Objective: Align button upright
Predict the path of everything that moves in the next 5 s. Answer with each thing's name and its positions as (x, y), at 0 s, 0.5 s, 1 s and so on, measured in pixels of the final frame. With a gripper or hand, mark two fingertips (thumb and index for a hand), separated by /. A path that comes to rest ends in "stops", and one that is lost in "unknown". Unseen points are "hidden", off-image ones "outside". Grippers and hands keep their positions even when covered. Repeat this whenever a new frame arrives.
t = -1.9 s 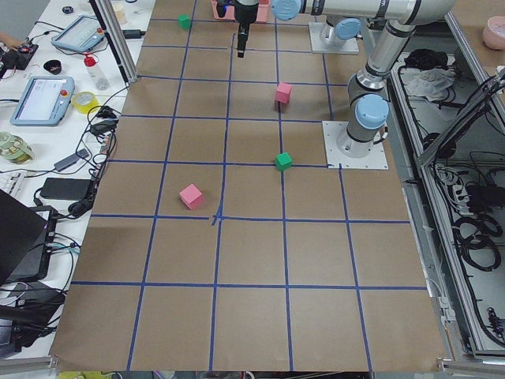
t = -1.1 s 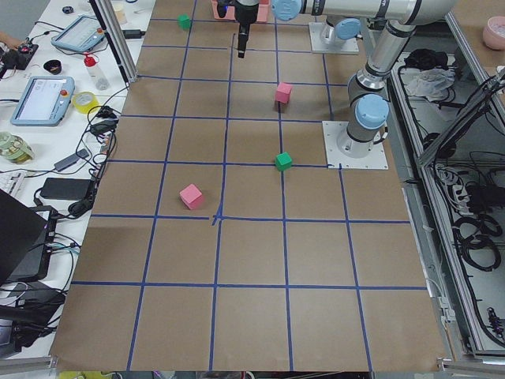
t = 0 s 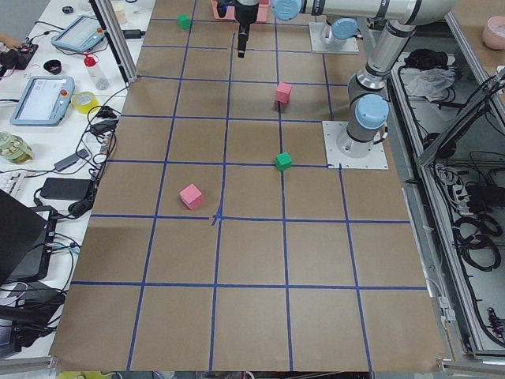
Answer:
robot's right gripper: outside outside outside outside (238, 2)/outside (241, 9)/outside (241, 10)/(243, 1) (242, 11)/(244, 3) (242, 9)/(243, 5) (240, 0)/outside outside

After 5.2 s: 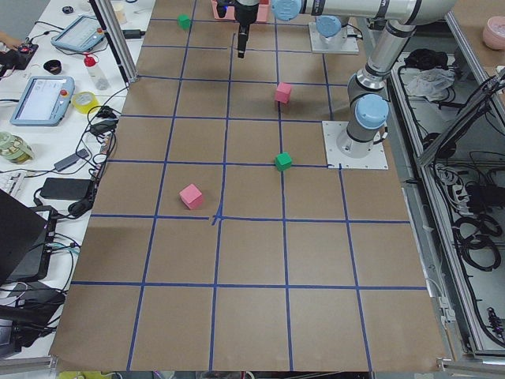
yellow-capped push button: hidden hidden (209, 57) (210, 63) (212, 75) (212, 80) stops
human hand on the left: (16, 49)/(24, 46) (16, 49)/(24, 46) (16, 49)/(24, 46) (17, 49)/(24, 47) (17, 49)/(24, 47) (17, 49)/(24, 47) outside outside outside (6, 43)/(12, 42) (11, 43)/(18, 42)
robot's left gripper: (241, 58)/(243, 43) (241, 58)/(243, 43) (241, 58)/(243, 43) (241, 59)/(243, 44) (241, 59)/(243, 44) (242, 59)/(244, 44) (243, 65)/(245, 50) (244, 76)/(246, 61) (249, 87)/(251, 73) (246, 91)/(247, 78) (232, 85)/(234, 73)
robot's right gripper: outside (221, 2)/outside (213, 42)/(214, 37) (216, 72)/(218, 67) (217, 81)/(219, 76) (216, 84)/(218, 79) (215, 82)/(218, 73) (222, 62)/(225, 50) (228, 19)/(228, 8) (232, 2)/outside outside

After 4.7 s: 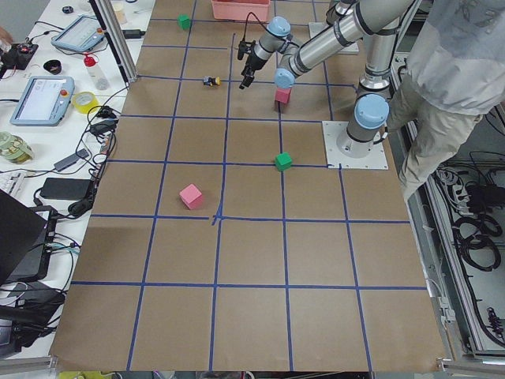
human hand on the left: (6, 43)/(12, 42) (13, 43)/(20, 41) (18, 43)/(26, 41) stops
robot's left gripper: (241, 89)/(243, 77) (229, 85)/(231, 72) (222, 85)/(223, 72) (219, 86)/(220, 75) (217, 86)/(218, 76) (217, 86)/(218, 79) (215, 84)/(216, 79) (212, 84)/(212, 78) (215, 75)/(214, 69) (228, 62)/(223, 56) (231, 63)/(224, 59)

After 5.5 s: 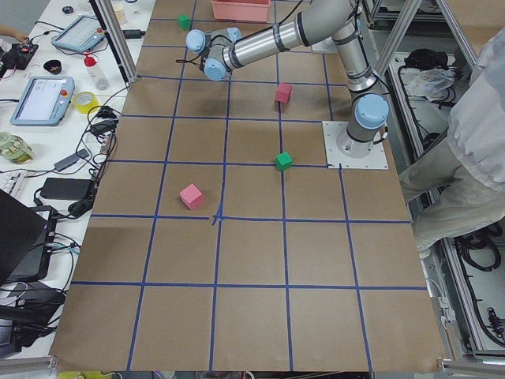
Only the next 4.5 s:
robot's left gripper: (232, 63)/(225, 60) (235, 67)/(228, 64) (237, 71)/(229, 68) (228, 72)/(215, 62) (220, 77)/(214, 60) (230, 71)/(234, 55) (243, 62)/(244, 47) (248, 59)/(248, 44) (249, 56)/(250, 42) (244, 58)/(246, 43)

